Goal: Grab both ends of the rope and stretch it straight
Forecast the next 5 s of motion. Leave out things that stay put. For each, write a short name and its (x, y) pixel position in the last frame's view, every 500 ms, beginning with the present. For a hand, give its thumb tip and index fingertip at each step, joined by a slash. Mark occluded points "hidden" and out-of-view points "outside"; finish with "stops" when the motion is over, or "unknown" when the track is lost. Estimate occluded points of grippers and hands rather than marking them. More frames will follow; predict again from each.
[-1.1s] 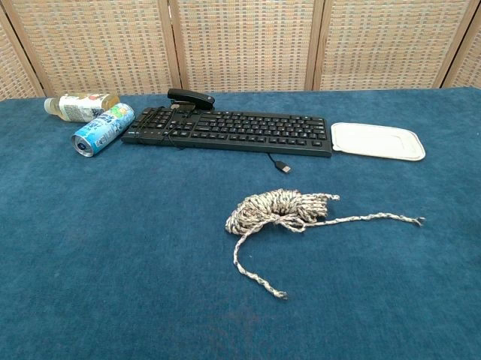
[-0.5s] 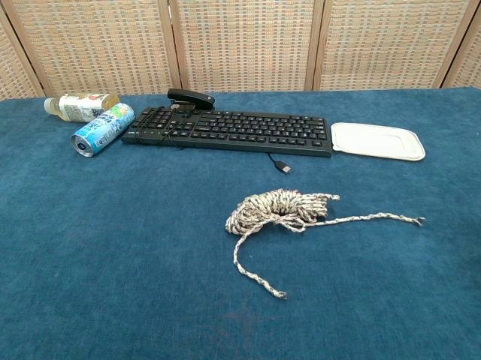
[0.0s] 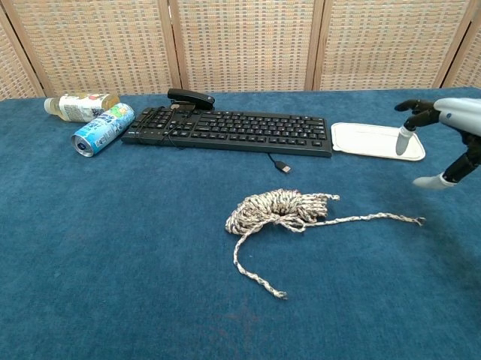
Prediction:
left robot hand: outside outside outside outside outside (50, 242)/(131, 139) (176, 260)/(209, 237) (231, 276)/(255, 263) (258, 288)/(277, 279) (271, 287)/(278, 284) (254, 264)/(258, 263)
right robot hand: (414, 182)/(399, 154) (396, 214)/(388, 199) (394, 224)/(388, 213) (393, 223)/(392, 219) (389, 220)/(390, 217) (384, 215)/(384, 212) (380, 216)/(381, 213) (378, 217)/(378, 213) (377, 218)/(377, 214) (377, 218)/(377, 214) (382, 211)/(383, 208)

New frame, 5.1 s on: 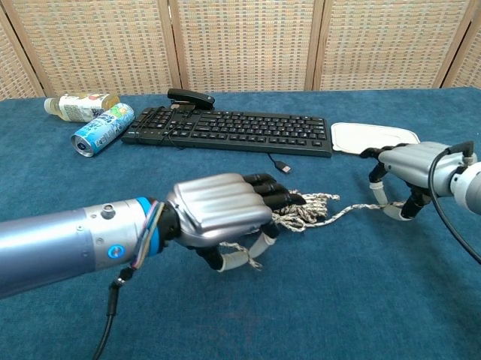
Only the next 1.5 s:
bundled speckled white rope: (282, 211) (273, 195) (248, 187) (246, 199)
left robot hand: (247, 256)/(251, 255) (113, 199)/(116, 196) (54, 186)/(56, 183) (41, 194)/(46, 185)
right robot hand: (384, 209)/(385, 205) (420, 178)/(420, 174) (455, 175)/(455, 172) (462, 185)/(455, 168)

